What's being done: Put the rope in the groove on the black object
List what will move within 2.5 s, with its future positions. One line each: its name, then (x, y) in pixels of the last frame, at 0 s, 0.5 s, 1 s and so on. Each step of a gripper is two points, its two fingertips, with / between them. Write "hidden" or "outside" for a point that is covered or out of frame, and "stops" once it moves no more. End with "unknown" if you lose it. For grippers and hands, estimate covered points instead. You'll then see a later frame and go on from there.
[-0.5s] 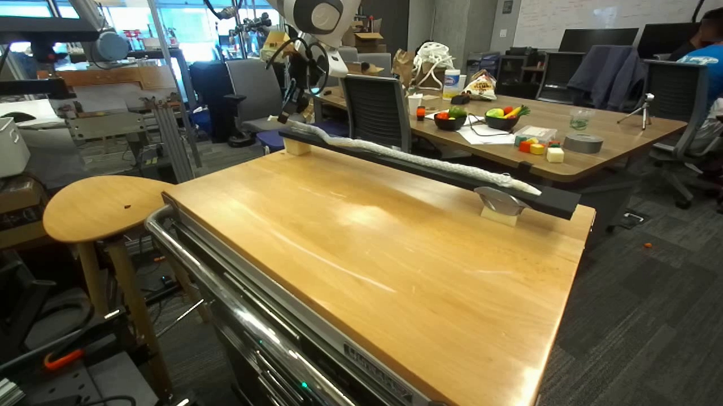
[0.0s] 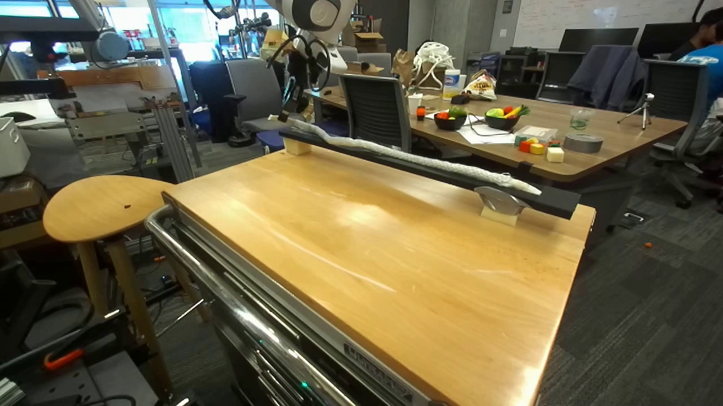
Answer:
gripper: (282, 122)/(283, 120) (281, 128)/(281, 127) (281, 125)/(280, 124) (279, 124)/(279, 123) (279, 126)/(279, 124) (276, 114)/(271, 106)

